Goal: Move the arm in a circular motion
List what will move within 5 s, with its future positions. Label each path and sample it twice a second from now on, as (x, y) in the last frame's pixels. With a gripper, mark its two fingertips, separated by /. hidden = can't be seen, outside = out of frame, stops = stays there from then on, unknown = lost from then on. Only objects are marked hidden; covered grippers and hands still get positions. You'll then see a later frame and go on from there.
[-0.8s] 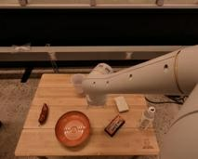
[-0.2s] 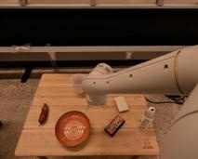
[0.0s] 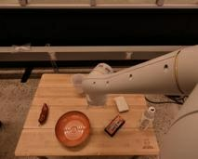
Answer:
robot's right gripper: (86, 108)/(105, 106) (86, 108)/(105, 106) (86, 108)/(105, 106) (90, 107)/(109, 106) (108, 98)/(126, 98) (110, 85)/(127, 85) (100, 78)/(116, 76) (83, 74)/(98, 70) (68, 79)/(83, 75) (54, 95)/(71, 88) (51, 113)/(71, 106)

